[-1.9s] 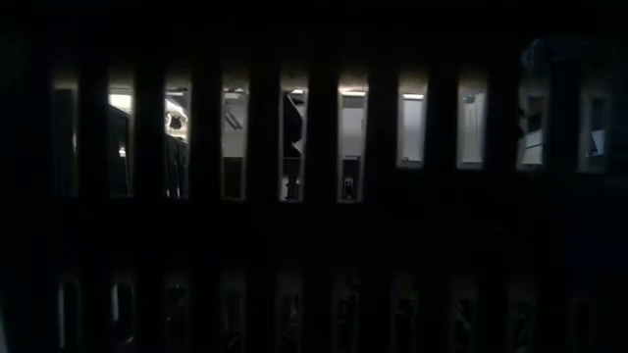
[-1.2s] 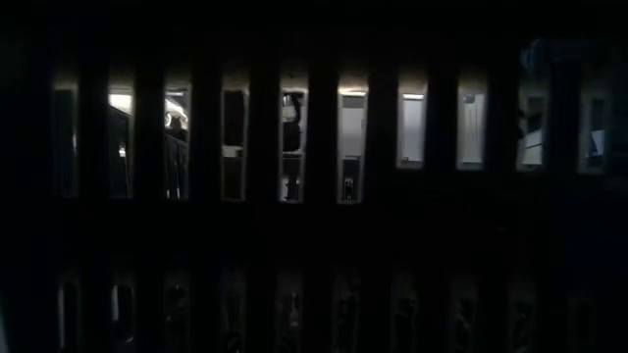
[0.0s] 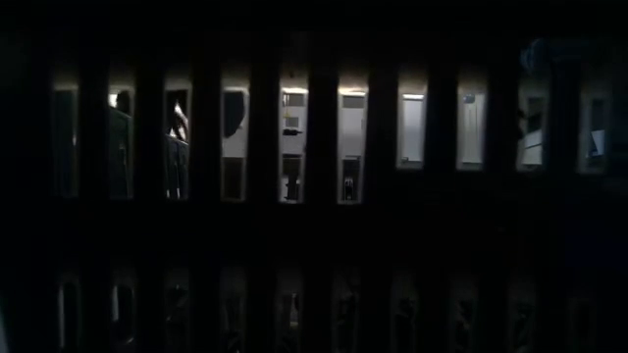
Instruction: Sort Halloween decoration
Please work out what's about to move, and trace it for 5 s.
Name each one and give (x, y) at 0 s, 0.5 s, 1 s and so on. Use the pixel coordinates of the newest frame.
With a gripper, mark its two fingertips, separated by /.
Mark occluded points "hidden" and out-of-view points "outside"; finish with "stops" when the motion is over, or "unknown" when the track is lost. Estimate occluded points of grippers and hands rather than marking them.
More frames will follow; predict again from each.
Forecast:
black slotted plastic basket: (324, 176) (278, 178) (271, 178) (278, 176) stops

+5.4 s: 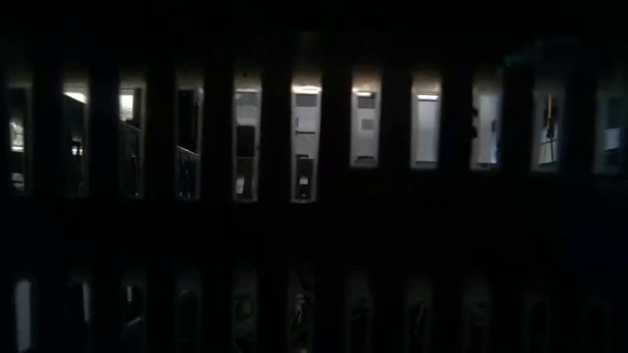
black slotted plastic basket: (279, 176) (279, 176) (279, 176) (279, 176) (279, 176) (279, 176) (279, 176) (279, 176) (279, 176) (279, 176) (297, 176)

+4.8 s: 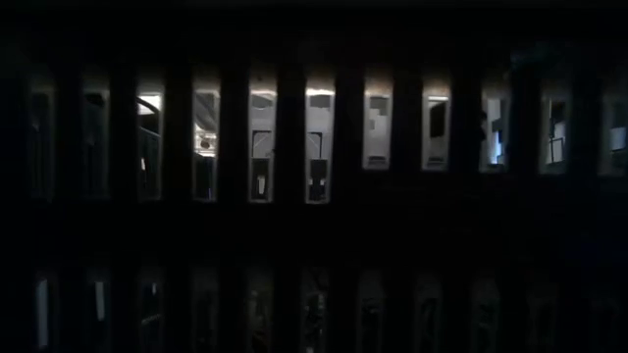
black slotted plastic basket: (291, 176) (304, 176) stops

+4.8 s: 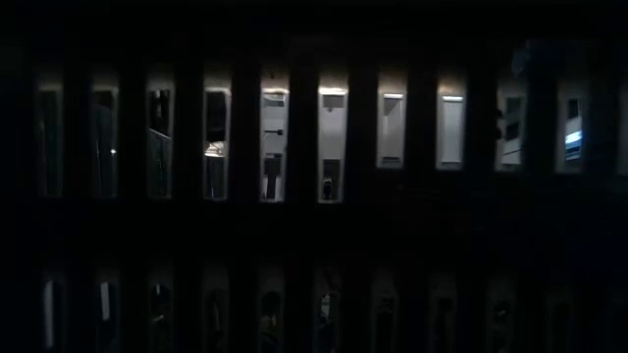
black slotted plastic basket: (304, 176) (309, 176) (332, 176) stops

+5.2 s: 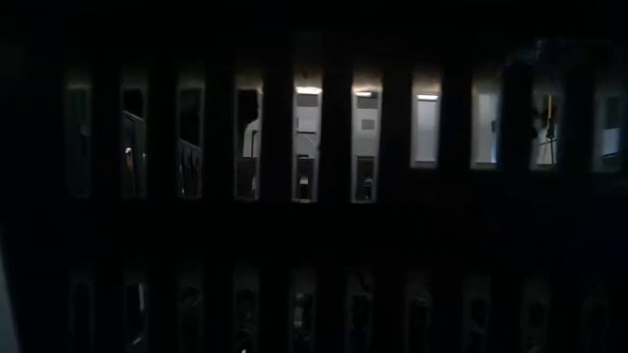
left gripper: outside outside outside outside outside (275, 143)/(281, 137) (277, 161)/(308, 148) (272, 165)/(308, 154) (276, 163)/(317, 152) (277, 163)/(318, 157) (227, 141)/(260, 129)

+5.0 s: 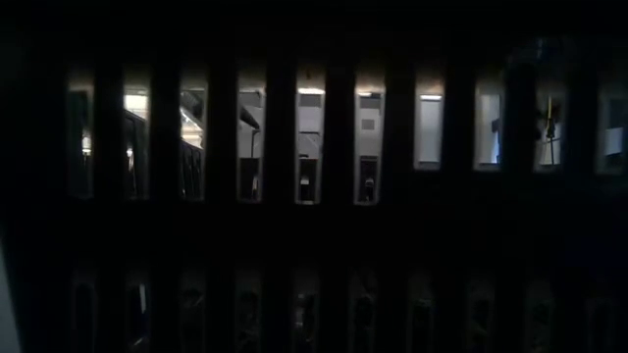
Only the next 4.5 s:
black slotted plastic basket: (341, 176) (341, 176) (341, 176) (341, 176) (341, 176) (332, 176) (321, 176) stops

